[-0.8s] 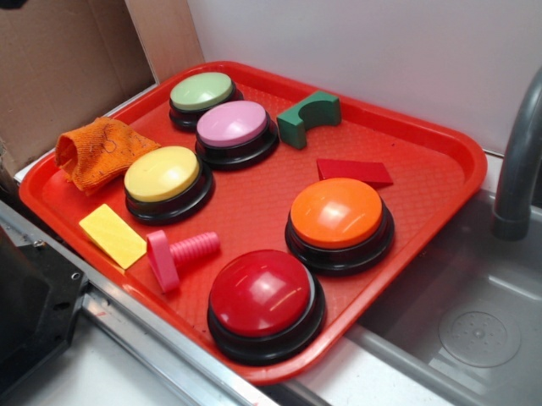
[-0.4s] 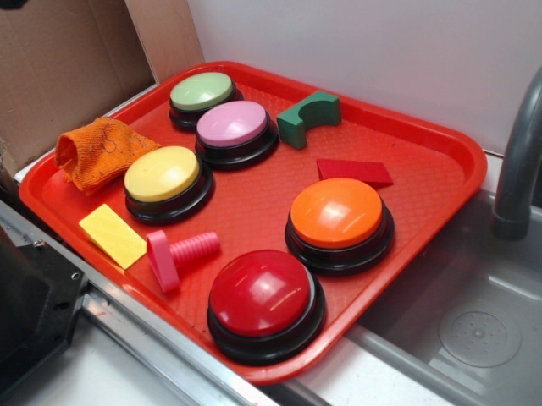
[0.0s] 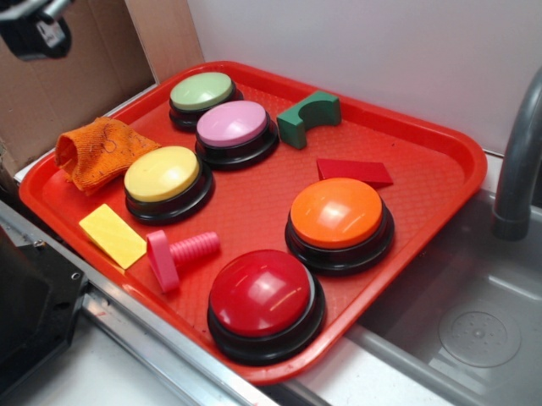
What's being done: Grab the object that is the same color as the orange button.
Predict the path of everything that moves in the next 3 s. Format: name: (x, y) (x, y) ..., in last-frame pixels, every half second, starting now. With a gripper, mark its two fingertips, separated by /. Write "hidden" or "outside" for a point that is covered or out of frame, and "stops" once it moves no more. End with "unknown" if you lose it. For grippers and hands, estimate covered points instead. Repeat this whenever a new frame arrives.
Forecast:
orange cloth: (103, 153) (103, 153) (104, 155) (106, 158) (108, 148) (113, 118) (117, 88)
robot's right gripper: outside/(49, 51) (5, 116)/(71, 96) (44, 149)/(101, 123) (75, 167)/(123, 142) (94, 161)/(120, 149) (105, 125)/(124, 123) (125, 81)/(142, 81)

